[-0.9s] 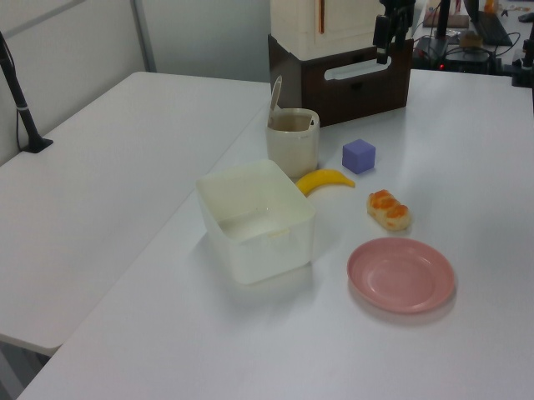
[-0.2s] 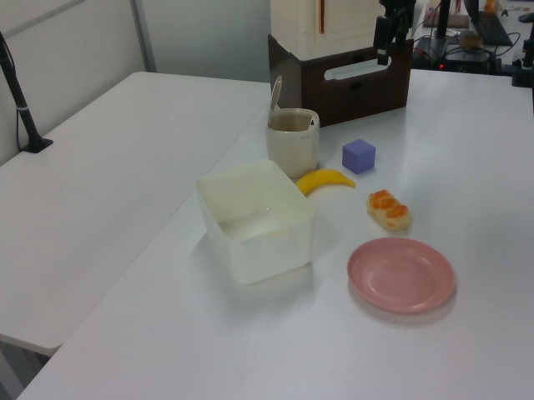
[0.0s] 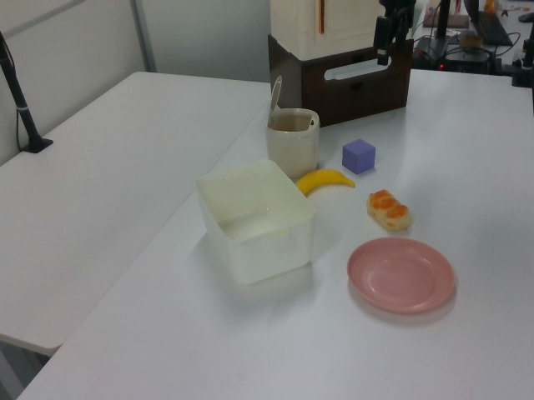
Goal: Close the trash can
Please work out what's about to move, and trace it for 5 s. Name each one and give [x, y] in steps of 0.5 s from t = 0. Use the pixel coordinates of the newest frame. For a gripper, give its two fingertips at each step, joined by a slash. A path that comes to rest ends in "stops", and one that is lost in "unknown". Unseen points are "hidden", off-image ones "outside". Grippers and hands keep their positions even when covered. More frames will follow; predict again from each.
cream trash can lid: [275, 99] [275, 99] [275, 99] [275, 99] [275, 99] [275, 99] [275, 99] [275, 99] [275, 99] [275, 99] [285, 108]
gripper: [398, 52]/[382, 64] [398, 52]/[382, 65] [397, 53]/[382, 66] [394, 53]/[377, 66] [393, 52]/[376, 64] [391, 57]/[375, 69] [388, 60]/[372, 73] [355, 66]/[345, 73] [287, 63]/[287, 63] [267, 73]/[267, 73] [279, 102]/[279, 103]

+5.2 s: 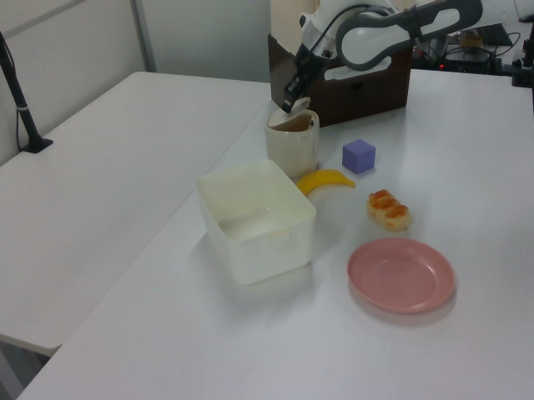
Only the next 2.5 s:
gripper: [286, 109]/[285, 109] [297, 115]/[297, 115] [297, 116]/[297, 116] [298, 117]/[298, 117] [304, 103]/[304, 103] [377, 63]/[368, 70]

